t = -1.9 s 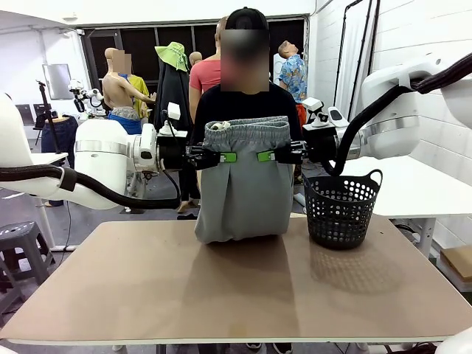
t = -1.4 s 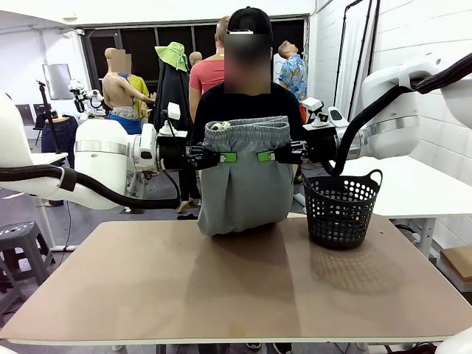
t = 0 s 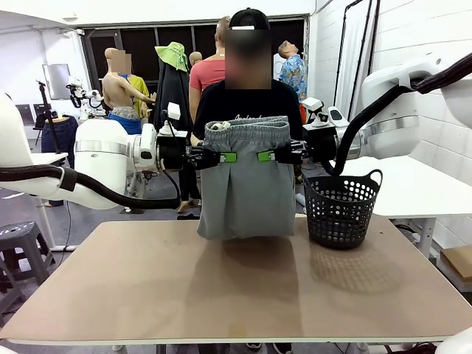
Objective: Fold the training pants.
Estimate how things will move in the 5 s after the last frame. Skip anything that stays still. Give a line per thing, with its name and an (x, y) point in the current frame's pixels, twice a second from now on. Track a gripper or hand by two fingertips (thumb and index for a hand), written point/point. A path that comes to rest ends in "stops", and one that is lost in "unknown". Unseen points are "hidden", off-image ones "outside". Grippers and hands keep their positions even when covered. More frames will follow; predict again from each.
gray training pants: (247, 179) (246, 179) (246, 181) (246, 182) (246, 182) (246, 184) (246, 186) (246, 187) (247, 187) stops

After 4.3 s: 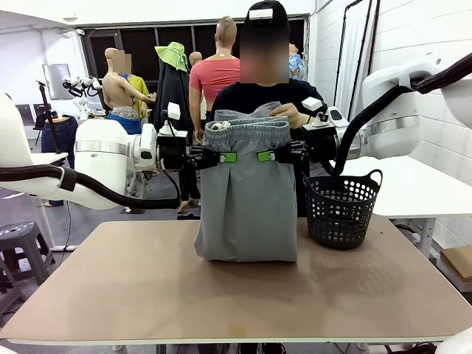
hand on the left: outside outside (217, 116)/(212, 120) (226, 121)/(232, 122) (235, 127)/(251, 123) (242, 128)/(256, 128) (247, 127)/(250, 136) (249, 127)/(248, 138) stops
hand on the right: (275, 108)/(270, 114) (273, 111)/(270, 115) (271, 114)/(271, 117) (269, 119)/(268, 126) (266, 125)/(265, 136) (272, 126)/(271, 137) (284, 123)/(283, 132) outside outside outside outside

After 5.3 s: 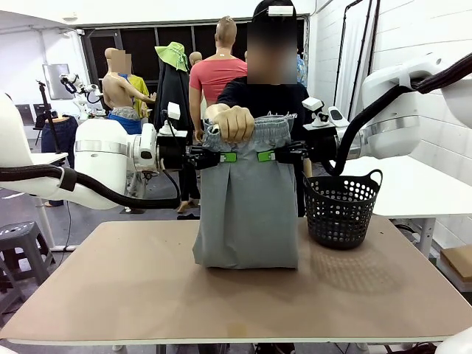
hand on the left: (249, 128)/(247, 139) (248, 128)/(246, 140) (248, 128)/(247, 139) (249, 128)/(247, 138) (249, 128)/(247, 138) (250, 129)/(252, 139) (253, 131)/(258, 142) (256, 131)/(263, 142) stops
robot's left gripper: (237, 157)/(237, 156) (234, 160)/(233, 154) (229, 162)/(228, 151) (226, 164)/(225, 151) (219, 164)/(217, 151) (212, 166)/(210, 153) (209, 164)/(205, 152) (209, 165)/(205, 152) (209, 167)/(205, 155) (209, 167)/(203, 155) (215, 167)/(212, 155)
robot's right gripper: (257, 157)/(257, 157) (257, 154)/(259, 158) (260, 151)/(265, 159) (261, 151)/(266, 158) (267, 150)/(271, 158) (277, 151)/(280, 159) (285, 153)/(285, 161) (290, 154)/(288, 162) (287, 153)/(286, 160) (283, 154)/(285, 161) (281, 159)/(284, 164)

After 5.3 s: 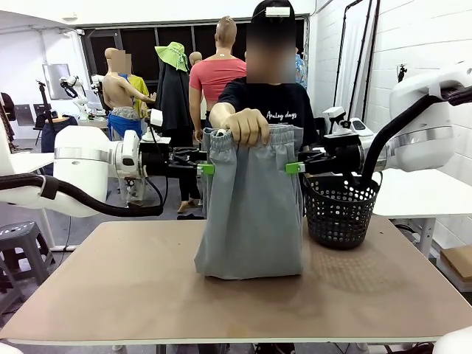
robot's left gripper: (215, 170)/(215, 156) (212, 170)/(215, 157) (216, 171)/(218, 157) (225, 170)/(224, 157) (228, 171)/(229, 159) (233, 172)/(233, 161) (241, 173)/(241, 162) (246, 172)/(243, 162) (249, 177)/(247, 166) (244, 174)/(239, 163) (247, 167)/(241, 160)
robot's right gripper: (279, 164)/(285, 169) (279, 164)/(284, 170) (277, 159)/(282, 165) (275, 160)/(280, 167) (274, 160)/(278, 167) (267, 156)/(272, 163) (264, 161)/(268, 168) (263, 163)/(266, 171) (263, 160)/(265, 169) (261, 159)/(262, 168) (259, 161)/(259, 166)

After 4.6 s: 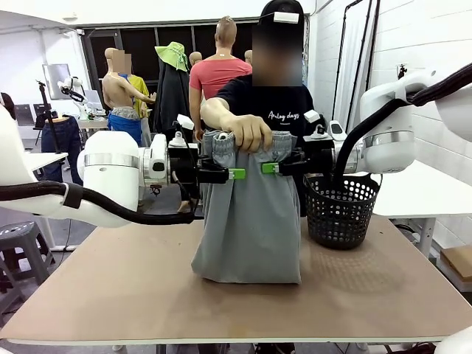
hand on the left: (260, 137)/(267, 150) (260, 136)/(267, 149) (260, 135)/(266, 148) (259, 136)/(266, 146) (259, 135)/(268, 142) (271, 132)/(277, 129) (284, 132)/(288, 132) outside outside outside outside
robot's left gripper: (245, 174)/(240, 163) (246, 165)/(241, 159) stops

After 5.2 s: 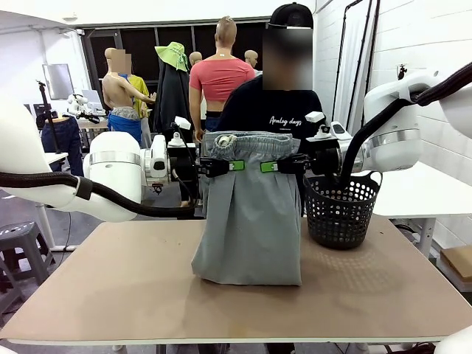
gray training pants: (250, 209) (250, 209) (249, 205) (247, 199) (246, 200) (243, 192) (240, 169) (240, 161) (238, 166) (236, 160) (236, 178)
black perforated basket: (341, 210) (341, 210) (341, 198) (345, 177) (365, 161) (374, 164) stops
hand on the left: outside outside outside (319, 157)/(336, 165) (357, 148)/(371, 150) (366, 148)/(383, 153) (337, 181)/(348, 188) (298, 223)/(296, 235) outside (300, 230)/(305, 240) outside
hand on the right: outside (360, 181)/(378, 183) outside outside outside (361, 144)/(365, 150) (340, 157)/(339, 164) outside outside outside outside
robot's left gripper: (244, 165)/(244, 164) (244, 165)/(244, 164) (243, 163)/(242, 162) (238, 149)/(238, 148) (239, 150)/(238, 149) (237, 141)/(236, 140) (234, 114)/(234, 113) (234, 111)/(234, 110) (232, 113)/(231, 112) (229, 113)/(228, 113) (227, 147)/(227, 147)
robot's right gripper: (260, 167)/(261, 168) (260, 167)/(261, 168) (259, 164)/(260, 165) (255, 149)/(255, 150) (255, 150)/(255, 151) (252, 141)/(252, 142) (247, 117)/(247, 117) (246, 113)/(246, 113) (244, 114)/(244, 115) (242, 116)/(242, 116) (240, 148)/(241, 148)

